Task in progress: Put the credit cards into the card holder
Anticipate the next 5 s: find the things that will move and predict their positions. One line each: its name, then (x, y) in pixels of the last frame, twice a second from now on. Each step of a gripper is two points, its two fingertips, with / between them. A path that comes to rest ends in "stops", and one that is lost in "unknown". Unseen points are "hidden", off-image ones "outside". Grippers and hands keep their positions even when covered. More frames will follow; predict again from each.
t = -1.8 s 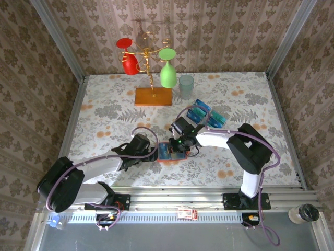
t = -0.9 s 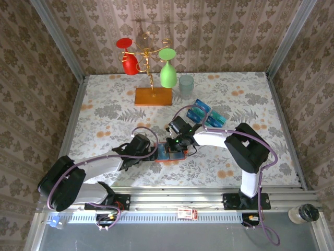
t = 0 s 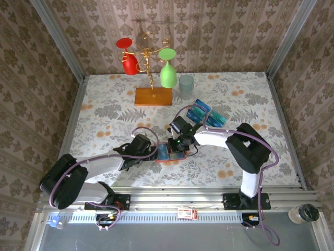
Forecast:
robot's left gripper: (136, 150)/(153, 151) (136, 150)/(153, 150) (135, 149)/(152, 147) (134, 148)/(151, 147) (134, 148)/(151, 146) (135, 146)/(152, 144) (143, 146)/(160, 145) (146, 147)/(164, 147) (149, 147)/(166, 148) stops
robot's right gripper: (169, 151)/(169, 151) (167, 152)/(167, 152) (167, 151)/(167, 151) (166, 151)/(166, 151) (164, 151)/(165, 151) (167, 143)/(168, 143) (176, 143)/(178, 143) (177, 146)/(178, 146) (175, 146)/(176, 146) (173, 145)/(174, 145) (172, 145)/(173, 145)

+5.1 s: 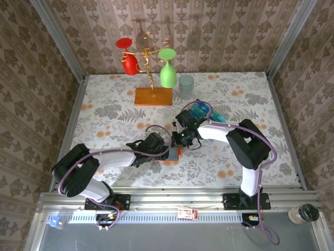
robot's left gripper: (149, 149)/(165, 150) (148, 148)/(165, 150) (148, 146)/(166, 148) (148, 147)/(166, 149) (148, 149)/(164, 151) (148, 149)/(162, 151) (148, 149)/(162, 150) (148, 149)/(162, 150) (149, 149)/(162, 150) (145, 145)/(162, 146) (129, 144)/(146, 142)
robot's right gripper: (172, 145)/(173, 145) (173, 145)/(176, 145) (176, 145)/(177, 145) (173, 146)/(173, 146) (172, 146)/(172, 146) (170, 145)/(173, 145) (171, 145)/(175, 146) (170, 146)/(176, 147) (168, 143)/(173, 145) (164, 142)/(170, 144) (151, 141)/(160, 143)

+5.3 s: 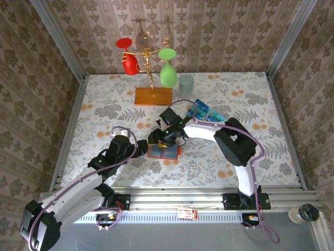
red card holder: (164, 149) (164, 149) (164, 149) (164, 149) (166, 149) (173, 149) stops
robot's left gripper: (127, 145)/(144, 142) (126, 146)/(143, 144) (127, 148)/(144, 146) (131, 146)/(148, 144) (134, 146)/(151, 144) (136, 144)/(153, 142) stops
robot's right gripper: (150, 143)/(159, 145) (150, 144)/(159, 146) (158, 135)/(167, 137) (177, 145)/(186, 145) (185, 147)/(185, 147) (191, 145)/(196, 145) (196, 124)/(203, 124) (205, 126)/(212, 124) (207, 127)/(212, 125) (209, 125)/(210, 125) (207, 124)/(207, 124)

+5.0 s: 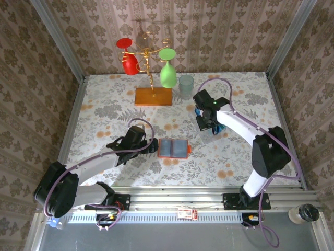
teal credit card: (209, 126) (185, 131) (170, 141) (169, 143) (169, 143) (169, 143) (169, 143) (172, 138) (176, 142) (174, 138) (175, 139)
robot's left gripper: (137, 144)/(155, 143) (137, 145)/(154, 144) (139, 147)/(156, 147) (140, 148)/(157, 148) (142, 148)/(159, 149) stops
robot's right gripper: (207, 124)/(207, 124) (188, 129)/(188, 129) (173, 138)/(173, 138) (172, 140)/(172, 140) (172, 140)/(172, 140) (172, 140)/(172, 140) (171, 141)/(171, 141) (175, 136)/(175, 136) (180, 140)/(180, 140) (178, 136)/(178, 136) (178, 138)/(178, 138)

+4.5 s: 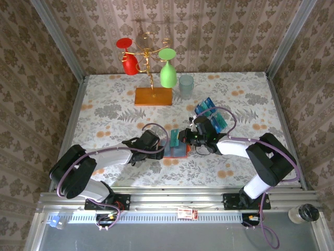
teal credit card: (174, 138) (175, 139) (174, 142) (174, 145) (173, 147) (172, 148) (170, 148) (169, 148) (168, 148) (165, 148) (164, 148)
robot's right gripper: (178, 136)/(178, 136) (178, 138)/(178, 138) (179, 141)/(179, 141) (178, 144)/(178, 144) (178, 146)/(178, 146) (178, 148)/(178, 148) (174, 147)/(174, 147) (172, 147)/(177, 147) (173, 145)/(174, 145) (168, 147)/(168, 147) (168, 146)/(168, 146)

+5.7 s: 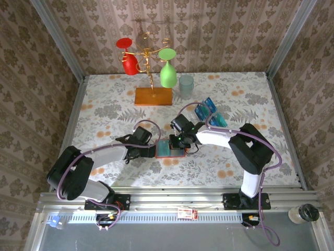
robot's left gripper: (133, 148)/(151, 150) (134, 148)/(151, 150) (134, 147)/(152, 149) (133, 147)/(151, 148) (131, 146)/(148, 146) (131, 146)/(148, 146) (132, 144)/(149, 144) (136, 146)/(154, 144) (144, 144)/(162, 144) (147, 145)/(165, 146) (149, 146)/(167, 148)
robot's right gripper: (171, 147)/(171, 147) (169, 148)/(169, 148) (166, 148)/(166, 148) (166, 148)/(166, 148) (166, 147)/(166, 147) (166, 148)/(166, 148) (171, 143)/(171, 143) (179, 139)/(180, 139) (179, 143)/(179, 143) (177, 142)/(177, 142) (176, 145)/(176, 145)

